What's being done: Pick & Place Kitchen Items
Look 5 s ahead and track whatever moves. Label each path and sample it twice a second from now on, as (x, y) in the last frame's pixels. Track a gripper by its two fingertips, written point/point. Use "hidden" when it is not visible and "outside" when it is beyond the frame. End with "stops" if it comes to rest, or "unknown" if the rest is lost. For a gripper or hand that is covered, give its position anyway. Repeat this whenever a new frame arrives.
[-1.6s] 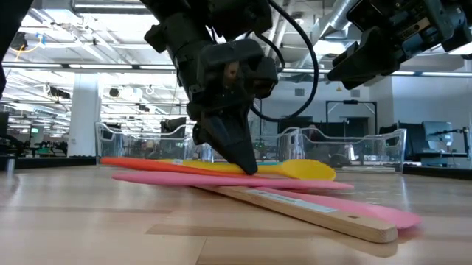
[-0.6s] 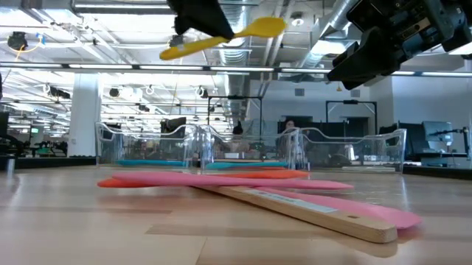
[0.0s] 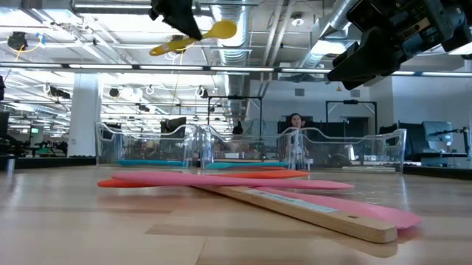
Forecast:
yellow spoon: (195, 39) (181, 68) (167, 97) (154, 114) (148, 124) (147, 133) (147, 143) (147, 153) (145, 157) stops
robot's left gripper: (198, 38)/(199, 38) (175, 67)/(175, 68) (159, 101)/(159, 101) (157, 113)/(157, 113) (152, 124)/(152, 124) (148, 133)/(148, 134) (150, 141)/(150, 141) (151, 153)/(151, 153) (152, 151)/(154, 153) (159, 129)/(162, 131) (177, 81)/(180, 80)
robot's right gripper: (327, 76)/(327, 76) (327, 76)/(327, 76) (327, 76)/(327, 76) (327, 76)/(327, 76) (327, 76)/(327, 76) (326, 74)/(326, 74) (326, 74)/(326, 74) (326, 74)/(326, 74) (326, 75)/(326, 75) (326, 74)/(325, 74) (321, 64)/(321, 64)

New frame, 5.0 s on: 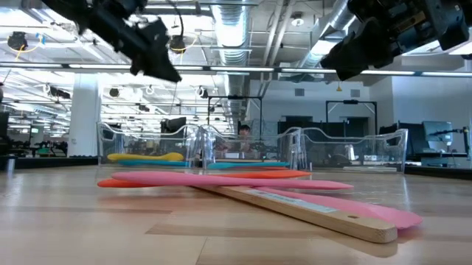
robot's left gripper: (177, 81)/(180, 80) (189, 55)/(190, 52) outside (250, 32)/(250, 31) (211, 100)/(211, 100) (237, 61)/(237, 61) (228, 120)/(228, 120) (184, 129)/(184, 129) (176, 163)/(180, 164) (178, 181)/(185, 182) (180, 184)/(188, 184)
robot's right gripper: (321, 64)/(321, 64) (317, 52)/(317, 52) (317, 52)/(317, 52) (321, 54)/(321, 54) (330, 72)/(330, 72) (330, 72)/(330, 72) (335, 81)/(335, 82) (337, 84)/(337, 84) (338, 86)/(338, 86) (342, 93)/(342, 93) (343, 94)/(343, 94)

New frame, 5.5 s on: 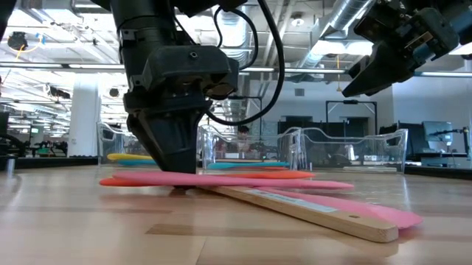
orange spatula: (208, 178) (203, 155) (197, 133) (208, 104) (222, 74) (235, 55) (243, 86) (250, 116) (246, 124) (246, 138) (244, 154)
robot's left gripper: (181, 188)/(188, 188) (181, 189)/(181, 189) (172, 149)/(173, 149) (190, 54)/(190, 54) (209, 52)/(209, 52) (232, 54)/(232, 54) (244, 99)/(244, 99) (240, 120)/(240, 120) (236, 127)/(236, 127) (235, 148)/(235, 148) (235, 148)/(237, 148)
robot's right gripper: (343, 94)/(343, 94) (343, 94)/(343, 94) (343, 94)/(343, 94) (351, 103)/(351, 103) (346, 103)/(346, 103) (338, 99)/(338, 99) (341, 97)/(341, 97) stops

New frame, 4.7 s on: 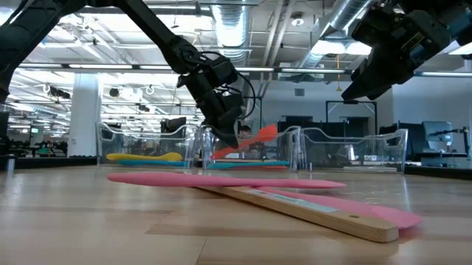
orange spatula: (246, 144) (243, 161) stops
robot's left gripper: (235, 148)/(235, 148) (237, 147)/(240, 147) (249, 86)/(249, 86) (227, 9)/(227, 9) outside outside outside outside stops
robot's right gripper: (342, 97)/(342, 97) (344, 99)/(344, 99) (339, 89)/(339, 89) (343, 81)/(343, 81) (343, 76)/(343, 76) (340, 71)/(340, 71) (337, 66)/(336, 66) (322, 52)/(322, 52) (271, 93)/(271, 93) (267, 109)/(267, 109) (264, 108)/(264, 108)

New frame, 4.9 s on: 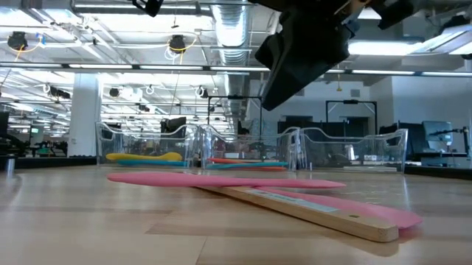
pink spatula: (226, 181) (226, 181) (226, 181) (226, 181) (226, 181) (226, 181) (226, 181) (223, 179) (222, 178) (240, 163) (258, 130)
robot's left gripper: outside outside outside (147, 13)/(146, 12) (150, 7)/(149, 6) (152, 2)/(152, 1) stops
robot's right gripper: (264, 109)/(264, 109) (264, 108)/(264, 108) (264, 108)/(264, 108) (255, 106)/(255, 106) (256, 106)/(256, 106) (255, 107)/(254, 107) (274, 140)/(262, 143) (276, 186)/(268, 183) (279, 196)/(271, 192) (274, 193)/(274, 193) (293, 113)/(293, 113)

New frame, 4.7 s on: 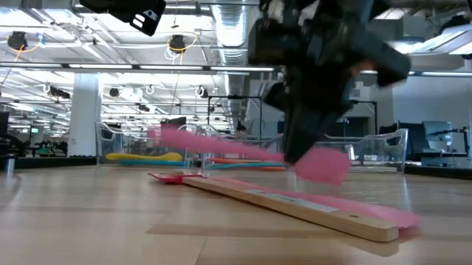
pink spatula: (251, 152) (262, 114) (273, 77) (277, 60) (269, 76) (261, 87) (255, 86) (257, 99) (250, 127) (251, 148) (252, 157)
robot's left gripper: (152, 1)/(152, 1) (153, 1)/(152, 0) (152, 0)/(152, 0) (152, 1)/(152, 0) (178, 24)/(178, 24) (191, 42)/(191, 42) (192, 43)/(192, 43) (194, 46)/(194, 46) (196, 50)/(196, 50) stops
robot's right gripper: (286, 165)/(286, 165) (303, 88)/(303, 88) (306, 58)/(306, 58) (291, 67)/(291, 67) (284, 84)/(284, 84) (275, 93)/(275, 93) (264, 90)/(264, 90) (265, 98)/(265, 98) (258, 129)/(258, 129) (262, 153)/(262, 153) (264, 157)/(264, 156)

